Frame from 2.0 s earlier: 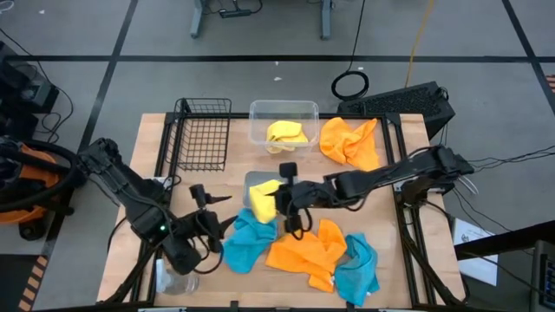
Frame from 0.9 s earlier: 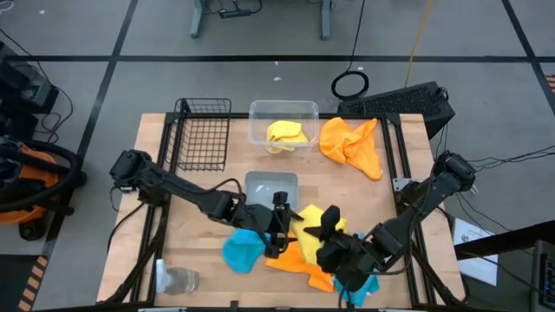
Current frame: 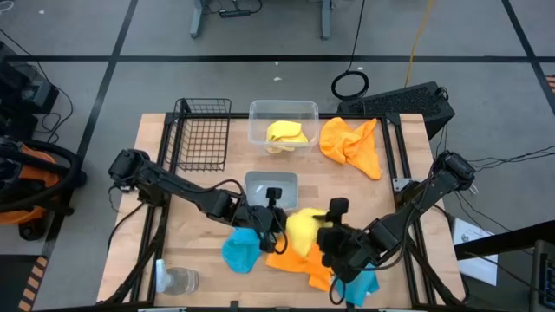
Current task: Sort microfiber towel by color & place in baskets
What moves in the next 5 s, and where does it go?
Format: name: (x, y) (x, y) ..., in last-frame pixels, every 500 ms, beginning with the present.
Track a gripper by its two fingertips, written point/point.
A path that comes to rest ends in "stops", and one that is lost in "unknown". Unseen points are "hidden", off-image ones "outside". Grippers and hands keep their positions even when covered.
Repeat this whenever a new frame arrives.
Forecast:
yellow microfiber towel: (307, 230) (303, 205) (304, 196) (302, 195) (300, 193) (305, 194) (310, 198) (305, 201) (306, 200) (302, 214) (300, 223)
robot's left gripper: (293, 219)/(293, 219) (291, 199)/(291, 199) (292, 189)/(292, 190) (291, 201)/(291, 201) (289, 215)/(289, 215) (296, 201)/(296, 201) (297, 197)/(297, 197) (302, 201)/(302, 202) (301, 211)/(301, 211) (302, 221)/(301, 221) (301, 224)/(300, 225)
robot's right gripper: (313, 227)/(315, 215) (313, 224)/(323, 204) (297, 213)/(309, 194) (295, 199)/(304, 185) (308, 181)/(309, 181) (311, 191)/(312, 190) (309, 207)/(318, 194) (304, 203)/(308, 197) (309, 192)/(309, 191) (301, 216)/(303, 207) (299, 237)/(301, 220)

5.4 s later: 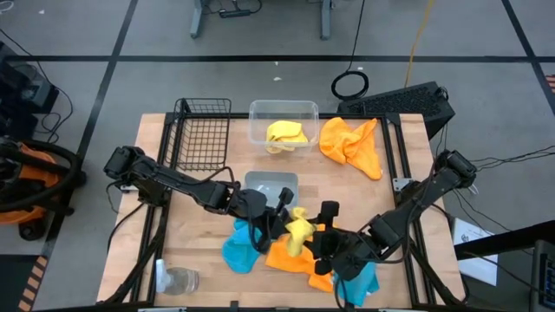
yellow microfiber towel: (299, 231) (295, 225) (291, 219) (286, 215) (282, 211) (286, 202) (296, 191) (290, 166) (285, 124) (290, 117) (287, 122)
robot's left gripper: (303, 229)/(303, 230) (304, 223)/(298, 235) (294, 206)/(284, 232) (284, 213)/(272, 237) (285, 203)/(278, 228) (271, 195)/(266, 222) (268, 189)/(264, 215) (273, 183)/(271, 209) (267, 168)/(268, 193) (275, 158)/(274, 183) (276, 165)/(274, 186)
robot's right gripper: (298, 238)/(300, 220) (297, 233)/(298, 220) (293, 211)/(293, 209) (286, 212)/(287, 209) (286, 212)/(288, 200) (293, 198)/(293, 197) (303, 188)/(303, 187) (297, 163)/(297, 162) (290, 122)/(291, 120) (296, 115)/(296, 114) (293, 122)/(295, 118)

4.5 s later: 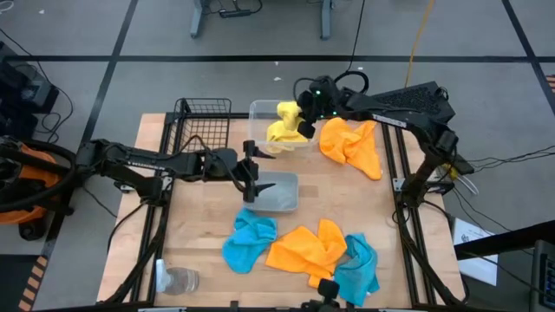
yellow microfiber towel: (290, 117) (287, 122) (286, 127) (289, 126) stops
robot's left gripper: (275, 158)/(274, 183) (276, 165)/(274, 186) (275, 169)/(274, 180) (275, 172)/(275, 177) (275, 173)/(275, 176) (277, 171)/(277, 174) (274, 171)/(274, 174) stops
robot's right gripper: (296, 115)/(296, 114) (293, 122)/(295, 118) (293, 124)/(297, 113) (314, 136)/(318, 125) (328, 149)/(333, 139) (301, 128)/(302, 126) (294, 122)/(294, 121) (295, 120)/(295, 120) (290, 128)/(290, 128) (289, 126)/(289, 126) (309, 135)/(309, 135)

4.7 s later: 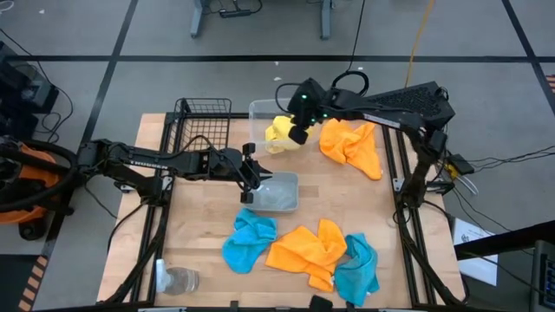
orange microfiber towel: (351, 146) (351, 146) (351, 146) (351, 146) (351, 146) (349, 146) (349, 153) (334, 166) (319, 180) (309, 192) (306, 201)
robot's left gripper: (271, 173)/(271, 176) (271, 173)/(271, 176) (273, 178)/(273, 181) (276, 180)/(276, 183) (276, 182)/(276, 185) (277, 188)/(276, 191) (277, 188)/(276, 191) (286, 184)/(286, 188) (295, 185)/(294, 191) (296, 178)/(295, 205) (302, 181)/(300, 210)
robot's right gripper: (292, 122)/(292, 122) (326, 149)/(326, 149) (343, 159)/(343, 159) (340, 154)/(346, 148) (338, 155)/(349, 144) (339, 158)/(348, 150) (342, 161)/(343, 161) (330, 181)/(330, 181) (326, 191)/(326, 191) (319, 195)/(319, 194) (313, 200)/(313, 200)

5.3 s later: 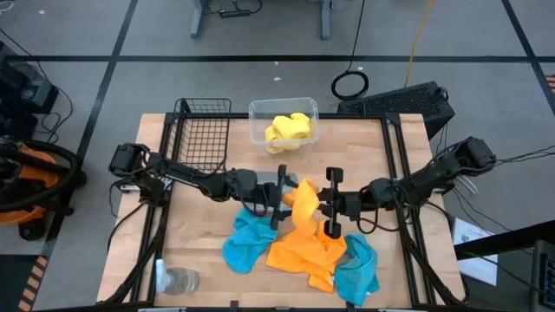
orange microfiber towel: (304, 206) (301, 194) (300, 186) (296, 181) (296, 181) (293, 187) (291, 189) (290, 190) (290, 189) (291, 184) (302, 183)
robot's left gripper: (310, 192)/(306, 212) (305, 197)/(305, 198) (297, 195)/(297, 196) (295, 188)/(295, 189) (295, 188)/(295, 189) (295, 196)/(295, 197) (294, 199)/(292, 209) (288, 197)/(285, 222) (276, 186)/(276, 211) (284, 179)/(287, 205) (291, 186)/(290, 210)
robot's right gripper: (304, 202)/(304, 201) (305, 189)/(307, 181) (318, 204)/(320, 192) (322, 208)/(325, 195) (309, 227)/(312, 207) (297, 199)/(303, 181) (296, 200)/(298, 188) (302, 190)/(302, 190) (310, 189)/(310, 189) (308, 182)/(308, 182) (318, 171)/(318, 171)

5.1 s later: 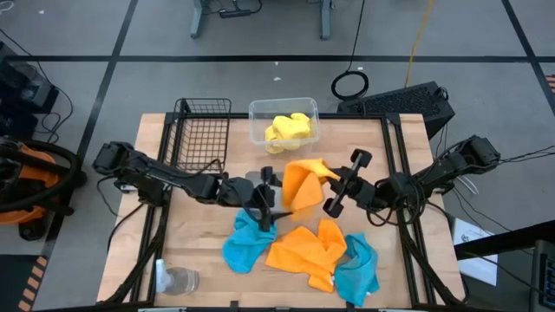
orange microfiber towel: (305, 183) (303, 185) (300, 197) (302, 199) (302, 197) (302, 194) (303, 189) (305, 189) (310, 193) (316, 214) (319, 227)
robot's left gripper: (294, 188)/(293, 213) (302, 192)/(301, 209) (301, 205)/(301, 206) (302, 193)/(302, 193) (303, 187)/(303, 188) (302, 180)/(303, 180) (303, 187)/(303, 188) (302, 185)/(303, 195) (287, 178)/(288, 197) (292, 187)/(290, 206) (301, 203)/(298, 222)
robot's right gripper: (320, 169)/(320, 169) (315, 171)/(315, 170) (307, 178)/(307, 177) (311, 198)/(314, 187) (312, 211)/(314, 193) (312, 210)/(314, 190) (307, 194)/(310, 179) (307, 187)/(307, 186) (318, 188)/(318, 187) (329, 228)/(329, 228) (320, 212)/(320, 211)

